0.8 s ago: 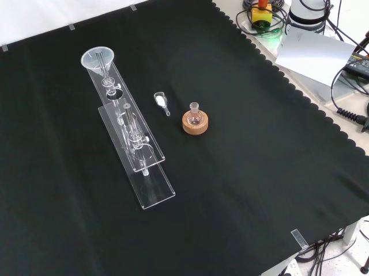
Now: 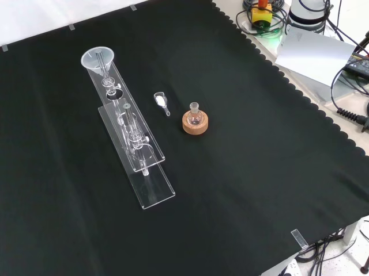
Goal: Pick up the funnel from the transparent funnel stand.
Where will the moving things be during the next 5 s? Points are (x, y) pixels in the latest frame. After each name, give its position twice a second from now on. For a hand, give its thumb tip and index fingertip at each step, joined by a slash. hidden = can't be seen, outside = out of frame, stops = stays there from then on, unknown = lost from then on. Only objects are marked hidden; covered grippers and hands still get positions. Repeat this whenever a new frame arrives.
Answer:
white robot hand: outside outside outside outside outside (102, 49)/(56, 47) (108, 55)/(62, 53) (115, 59)/(69, 60) (118, 62)/(66, 62) (119, 64)/(68, 66) (122, 63)/(70, 66)

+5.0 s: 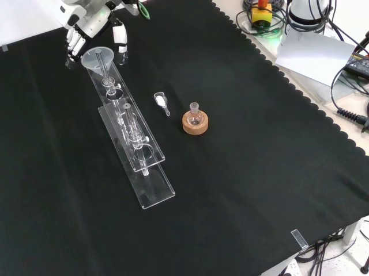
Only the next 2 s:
translucent plastic funnel: (99, 63) (99, 63) (97, 56) (96, 49) (96, 45)
white robot hand: (122, 63)/(70, 66) (121, 64)/(71, 68) (120, 59)/(71, 62) (118, 53)/(71, 55) (117, 50)/(71, 51)

